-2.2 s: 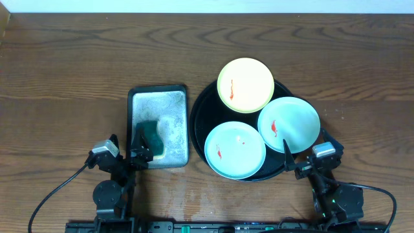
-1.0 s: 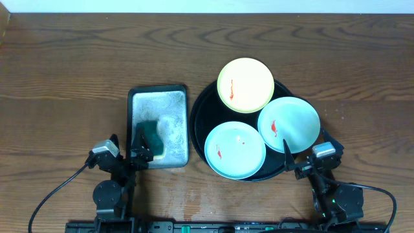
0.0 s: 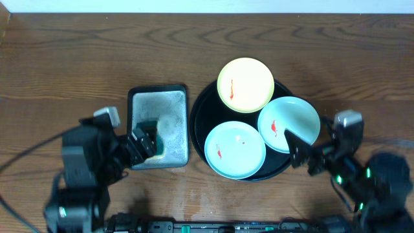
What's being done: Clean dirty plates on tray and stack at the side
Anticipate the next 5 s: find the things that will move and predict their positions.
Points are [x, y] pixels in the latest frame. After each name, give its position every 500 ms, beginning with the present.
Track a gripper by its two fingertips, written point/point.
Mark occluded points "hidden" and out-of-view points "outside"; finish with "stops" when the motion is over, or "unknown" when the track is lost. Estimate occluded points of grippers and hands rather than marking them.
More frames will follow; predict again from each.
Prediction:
light green plate: [289, 125] [289, 125] [289, 125] [289, 125] [291, 135] [296, 160] [302, 184] [304, 187] [306, 190] [312, 180] [306, 156]
robot's left gripper: [129, 137]/[154, 128] [132, 141]/[155, 130] [140, 141]/[154, 135] [153, 140]/[154, 140] [151, 130]/[153, 129] [151, 135]/[152, 135] stops
robot's right gripper: [286, 129]/[319, 118] [260, 117]/[286, 111] [258, 122]/[282, 116] [258, 125]/[282, 119] [262, 142]/[280, 141] [264, 152]/[269, 152] [260, 143]/[261, 143] [261, 135]/[269, 134] [279, 152]/[288, 153] [281, 165]/[287, 167] [281, 144]/[281, 144]

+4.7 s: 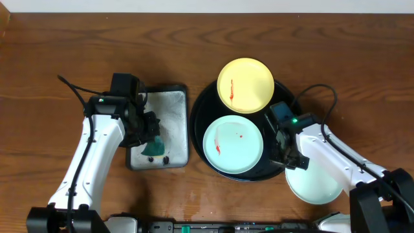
green and yellow sponge: [151, 138] [151, 138] [151, 138] [151, 138] [157, 137] [185, 130] [213, 130] [223, 138] [221, 136] [221, 135] [217, 137]
light green plate: [314, 175] [301, 144] [293, 125] [293, 125] [293, 125] [293, 125] [293, 125] [293, 126] [294, 129] stops
robot's left gripper: [150, 137]/[152, 137] [150, 137]/[152, 137] [150, 137]/[152, 137] [150, 137]/[152, 137] [151, 137]/[152, 137] [175, 126]/[176, 126] [224, 129]/[225, 129] [220, 140]/[221, 140] [216, 137]/[218, 136] [241, 134]/[242, 134] [218, 143]/[220, 143]
robot's right gripper: [286, 163]/[286, 163] [274, 132]/[274, 132] [257, 137]/[269, 133] [255, 146]/[264, 147] [258, 139]/[258, 139] stops

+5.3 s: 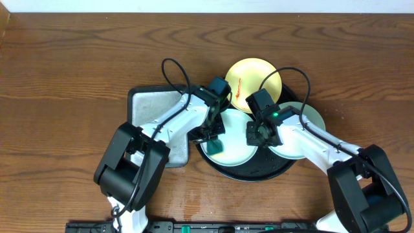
green and yellow sponge: [214, 138] [226, 136] [238, 133] [238, 139] [225, 140] [209, 130] [193, 119] [176, 130] [160, 140] stops
light green plate: [229, 137] [230, 137] [231, 137] [232, 138] [231, 137] [229, 138] [228, 138] [227, 138] [226, 138] [217, 118] [164, 106]
robot's left gripper: [206, 139]/[208, 139] [226, 127]/[228, 127] [240, 132]/[241, 132] [243, 144]/[245, 143] [222, 141]/[223, 140] [200, 130]/[201, 130] [181, 113]/[183, 113] [158, 119]/[159, 118] [148, 136]/[166, 129] [142, 137]/[165, 130] [136, 148]/[161, 142]
robot's right gripper: [258, 138]/[258, 138] [257, 138]/[257, 138] [260, 137]/[260, 137] [260, 137]/[260, 137] [260, 137]/[260, 137] [255, 138]/[255, 138] [257, 138]/[257, 138] [256, 134]/[256, 134] [254, 131]/[254, 131] [251, 101]/[251, 101] [193, 90]/[193, 90]

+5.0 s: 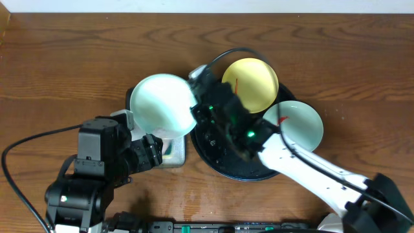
light green plate: [164, 106] [163, 104] [163, 101] [163, 98] [163, 98] [164, 98] [167, 98] [173, 101] [213, 97] [269, 94] [322, 97]
light green plate: [293, 128] [293, 128] [292, 129] [292, 129] [292, 129] [292, 129] [292, 129] [292, 129] [292, 129] [289, 131] [284, 134]
robot's right gripper: [193, 90]/[193, 90] [187, 85]/[187, 85] [176, 86]/[176, 86] [180, 84]/[180, 84] [180, 84]/[180, 84] [180, 84]/[180, 84] [184, 84]/[184, 84] [185, 89]/[185, 89] [225, 94]/[225, 94] [344, 91]/[344, 91] [386, 117]/[388, 119]

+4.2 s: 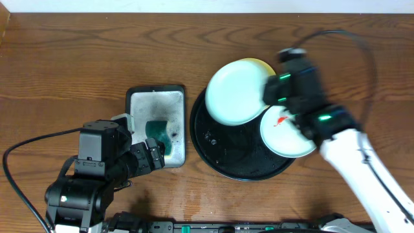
light green plate: [238, 93] [290, 96] [343, 98] [362, 103] [361, 108] [359, 113] stops
light green plate: [292, 129] [287, 132] [283, 135] [281, 137] [281, 137] [281, 137] [281, 137] [274, 122] [261, 128] [248, 134] [242, 138]
robot's right gripper: [269, 80]/[269, 80] [377, 104]/[377, 104] [375, 109]/[385, 121] [370, 113]/[370, 113] [346, 130]/[346, 130] [315, 110]/[328, 116] [308, 138]/[315, 141] [305, 126]/[305, 126] [276, 126]/[276, 126] [266, 120]/[274, 117] [270, 139]/[281, 141]

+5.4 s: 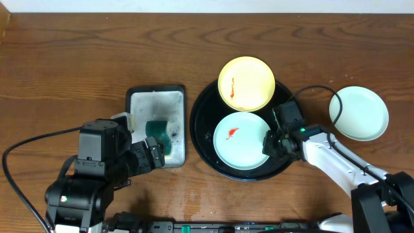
robot's left gripper: [134, 153]/[163, 145] [134, 154]/[163, 146] [145, 148]/[168, 143] [158, 139]/[164, 137] [151, 136]/[164, 133] [153, 128]/[160, 127] [149, 132]/[162, 129] [149, 150]/[164, 147] [157, 151]/[160, 151] [149, 136]/[164, 133] [157, 142]/[158, 142]
robot's right gripper: [270, 148]/[270, 148] [267, 132]/[269, 131] [262, 127]/[277, 124] [258, 128]/[272, 126] stops

